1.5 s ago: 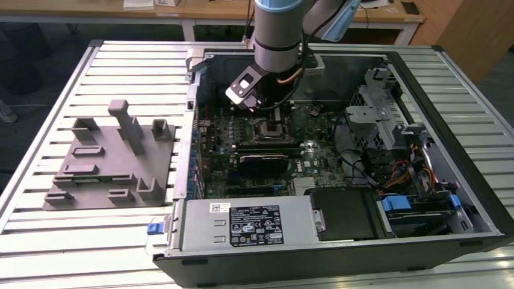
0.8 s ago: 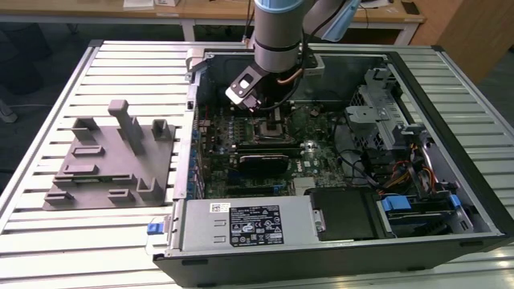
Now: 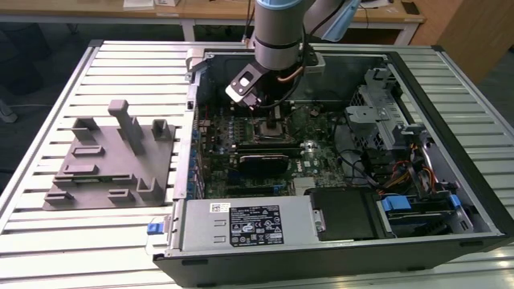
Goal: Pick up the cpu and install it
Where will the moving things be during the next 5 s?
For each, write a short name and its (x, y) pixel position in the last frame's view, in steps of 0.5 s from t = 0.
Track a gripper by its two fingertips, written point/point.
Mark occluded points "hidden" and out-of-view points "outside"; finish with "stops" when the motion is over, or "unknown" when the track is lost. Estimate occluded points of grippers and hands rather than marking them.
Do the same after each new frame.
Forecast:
gripper: (271, 126)/(271, 126) (271, 122)/(271, 122) (272, 118)/(272, 118) (273, 114)/(273, 113) (274, 109)/(274, 108) (274, 107)/(274, 107) stops

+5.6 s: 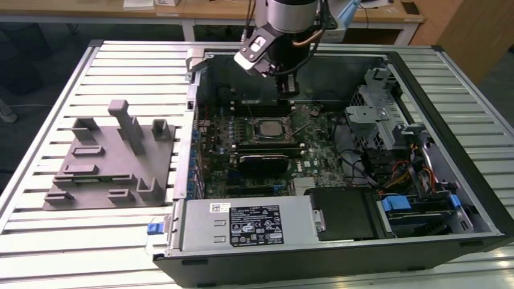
gripper: (282, 105)/(282, 105) (289, 105)/(289, 104) (295, 105)/(295, 104) (302, 105)/(302, 104) (309, 105)/(309, 104) (314, 104)/(314, 104) (316, 106)/(316, 105) (317, 109)/(317, 108) (317, 112)/(317, 111) stops

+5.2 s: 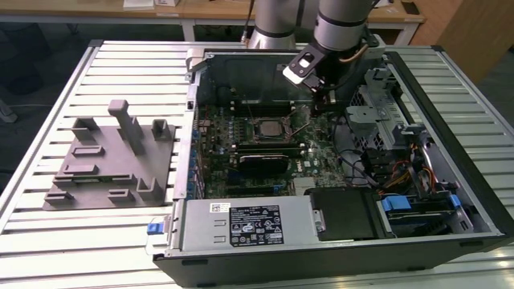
metal CPU socket load plate: (299, 120) (298, 120) (295, 119) (291, 118) (288, 117) (285, 117) (279, 121) (271, 128) stops
gripper: (316, 114)/(316, 114) (313, 114)/(313, 114) (308, 114)/(308, 114) (302, 114)/(302, 113) (299, 114)/(299, 113) (297, 113)/(297, 113) (294, 113)/(294, 113) stops

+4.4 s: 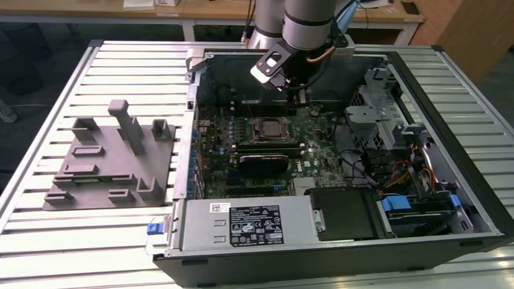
gripper: (291, 114)/(291, 114) (290, 114)/(290, 114) (290, 116)/(289, 116) (286, 117)/(286, 117) (281, 118)/(281, 118) (277, 119)/(277, 119) stops

